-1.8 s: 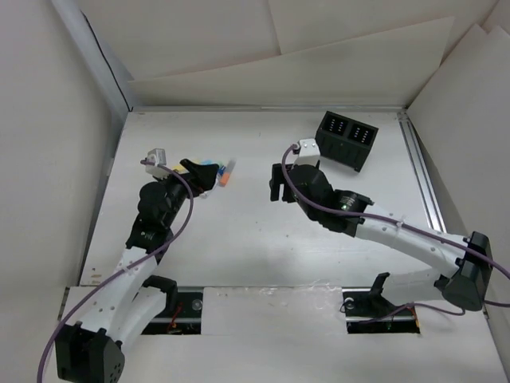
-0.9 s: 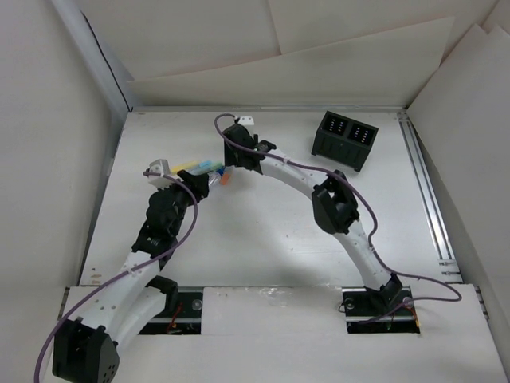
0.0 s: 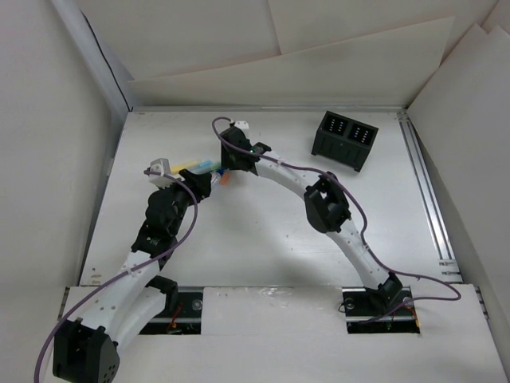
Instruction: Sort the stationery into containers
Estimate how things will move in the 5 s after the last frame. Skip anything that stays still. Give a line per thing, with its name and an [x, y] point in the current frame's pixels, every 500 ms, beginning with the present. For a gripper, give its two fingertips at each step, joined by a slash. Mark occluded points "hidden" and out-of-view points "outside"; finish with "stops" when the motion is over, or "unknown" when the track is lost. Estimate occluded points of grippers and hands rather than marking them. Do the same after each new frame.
orange highlighter: [228, 172] [230, 173] [259, 158] [278, 148] hidden [374, 113] hidden hidden hidden [354, 137] [354, 137]
left gripper: [182, 169]/[211, 176] [183, 169]/[212, 176] [194, 169]/[222, 180] [202, 169]/[230, 182] [203, 168]/[232, 181] [203, 168]/[231, 181] [200, 166]/[225, 180] [199, 165]/[219, 183] [203, 164]/[220, 183] [209, 163]/[223, 181] [211, 170]/[225, 184]
right gripper: [223, 168]/[237, 171] [227, 172]/[235, 174] [255, 157]/[263, 160] [303, 136]/[311, 139] [365, 111]/[371, 115] [368, 111]/[372, 119] [360, 121]/[367, 127] [348, 123]/[368, 126] [323, 133]/[348, 137] [291, 152]/[307, 158] [287, 152]/[301, 158]

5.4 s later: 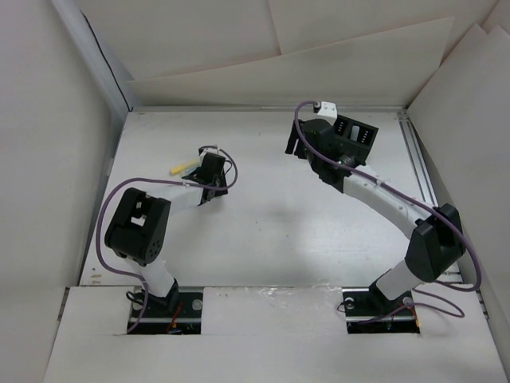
small clear bottle with blue cap: hidden hidden [243, 169] [251, 173] [256, 176] [271, 167] [313, 149] [362, 132] hidden hidden hidden
left gripper: [213, 177]/[226, 187] [223, 179]/[231, 184] [236, 180]/[244, 185] [243, 182]/[251, 188] [246, 183]/[254, 188] [238, 174]/[256, 186] [228, 166]/[256, 184] [226, 166]/[254, 184] [217, 166]/[240, 184] [207, 167]/[223, 187] [198, 173]/[205, 196]
right gripper: [287, 152]/[300, 157] [275, 160]/[293, 166] [256, 171]/[273, 177] [246, 173]/[260, 179] [249, 170]/[261, 174] [269, 158]/[277, 163] [313, 139]/[320, 144] [361, 123]/[368, 128] [359, 126]/[373, 131] [351, 134]/[368, 138] [337, 145]/[353, 151]

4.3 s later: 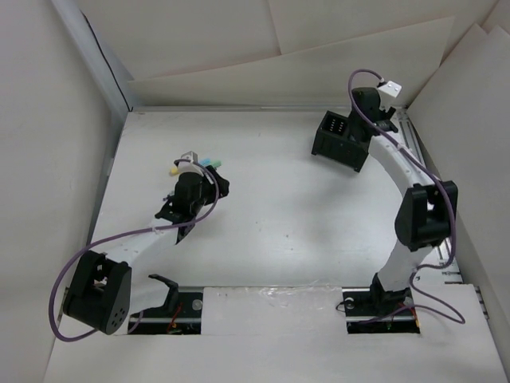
left gripper: [210, 165]/[229, 184] [201, 171]/[211, 193] [191, 178]/[193, 202] [185, 182]/[181, 207] [185, 182]/[182, 204] [186, 184]/[182, 205] [185, 186]/[179, 209] [175, 185]/[170, 207] [171, 185]/[167, 205] [173, 187]/[169, 203] [172, 190]/[170, 196]
right gripper: [355, 130]/[373, 134] [341, 142]/[358, 147] [328, 153]/[343, 160] [319, 161]/[333, 169] stops

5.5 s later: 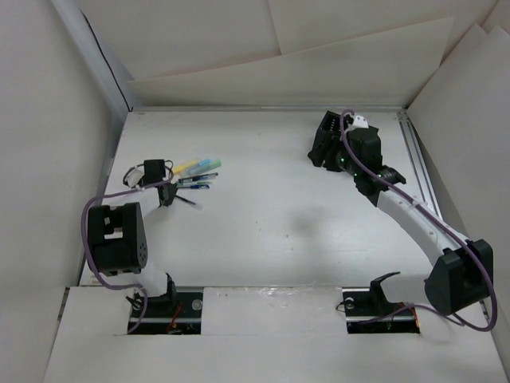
dark pen with clear cap: [186, 200] [188, 198] [209, 195] [235, 195] [242, 194] [242, 194] [241, 194] [244, 191] [291, 150] [348, 110] [346, 114]
left gripper: [176, 192]/[173, 198] [180, 189]/[178, 194] [204, 180]/[203, 185] [232, 181]/[232, 185] [241, 180]/[241, 184] [241, 180]/[241, 184] [241, 180]/[241, 184] [233, 175]/[244, 182] [214, 165]/[242, 179] [205, 162]/[232, 176] [196, 164]/[215, 179]
right gripper: [309, 157]/[324, 168] [266, 178]/[280, 188] [246, 180]/[262, 189] [236, 169]/[252, 175] [237, 170]/[251, 175] [237, 173]/[246, 177] [237, 175]/[242, 178] [240, 172]/[245, 175] [295, 132]/[299, 136] [361, 93]/[363, 99] [352, 98]/[359, 105]

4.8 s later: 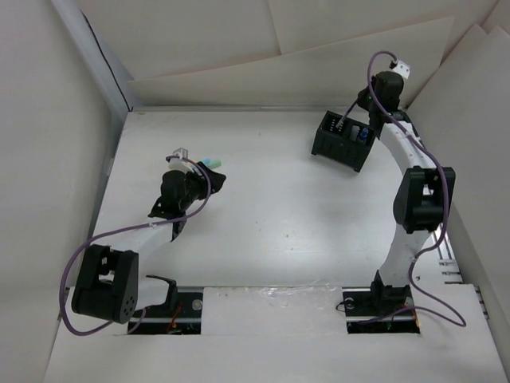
dark pen with clear cap: [346, 114] hidden hidden hidden hidden hidden hidden hidden [346, 128] stops
blue ballpoint pen: hidden hidden [190, 187] [190, 187] [190, 187] [189, 188] [186, 191] [187, 199] [198, 198] [211, 199] [225, 201]
left gripper: [201, 161]/[226, 176] [192, 168]/[205, 182] [183, 175]/[187, 189] [173, 182]/[172, 197] [170, 182]/[167, 195] [171, 179]/[168, 187] [169, 179]/[167, 185] [172, 185]/[169, 190] [182, 180]/[180, 185] [200, 177]/[199, 182] [217, 175]/[217, 179]
right gripper: [357, 97]/[359, 104] [348, 98]/[358, 106] [340, 101]/[355, 109] [332, 109]/[344, 111] [320, 122]/[335, 108] [316, 127]/[335, 107] [322, 125]/[342, 107] [298, 135]/[316, 131] [243, 169]/[260, 179] [234, 177]/[249, 185] [225, 184]/[239, 190]

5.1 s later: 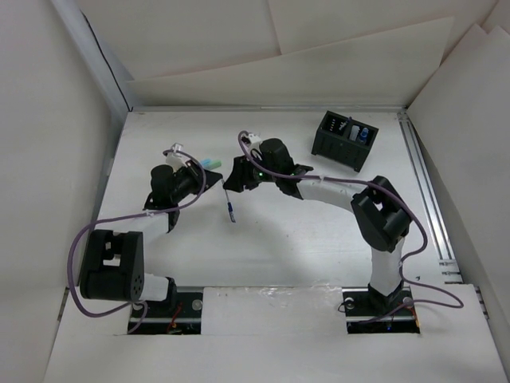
blue ballpoint pen: [228, 202] [238, 200] [248, 199] [296, 147] [334, 118] hidden [334, 124] stops
left gripper: [222, 175]/[222, 179] [210, 166]/[224, 174] [198, 158]/[225, 170] [193, 155]/[225, 170] [194, 158]/[223, 174] [189, 161]/[211, 177] [185, 168]/[198, 185] [188, 175]/[187, 196] [190, 178]/[183, 198] [190, 179]/[185, 192] [189, 182]/[186, 189]
right gripper: [223, 185]/[237, 191] [232, 182]/[242, 187] [240, 178]/[247, 183] [297, 124]/[302, 129] [340, 99]/[344, 104] [338, 111]/[346, 116] [345, 92]/[377, 110] [320, 138]/[341, 150] [302, 165]/[315, 173] [294, 171]/[307, 177] [289, 174]/[302, 180]

